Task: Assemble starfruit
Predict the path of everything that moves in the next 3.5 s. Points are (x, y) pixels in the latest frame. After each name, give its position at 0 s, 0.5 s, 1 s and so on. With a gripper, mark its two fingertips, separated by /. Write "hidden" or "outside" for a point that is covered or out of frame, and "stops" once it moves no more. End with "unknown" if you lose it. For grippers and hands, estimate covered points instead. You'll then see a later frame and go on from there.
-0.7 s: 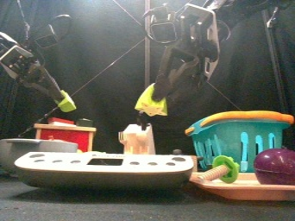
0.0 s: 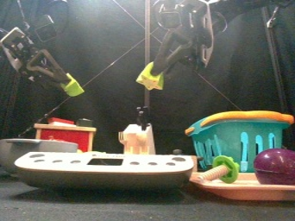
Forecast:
green toy starfruit half: (72, 86) (78, 71) (84, 57) (91, 50) (101, 44) (103, 44) (100, 45) (96, 47)
green toy starfruit half: (150, 77) (151, 70) (152, 64) (143, 54) (130, 38) (121, 37) (116, 39) (111, 42)
left gripper: (70, 81)/(65, 86) (75, 64)/(70, 73) (81, 48)/(75, 60) (88, 39)/(82, 54) (99, 35)/(91, 49) (100, 34)/(93, 49) (97, 34)/(90, 49) (95, 35)/(88, 50)
right gripper: (153, 74)/(160, 75) (154, 66)/(161, 70) (155, 59)/(161, 66) (146, 48)/(153, 58) (131, 31)/(139, 46) (122, 30)/(130, 45) (116, 34)/(126, 47) (111, 37)/(121, 49)

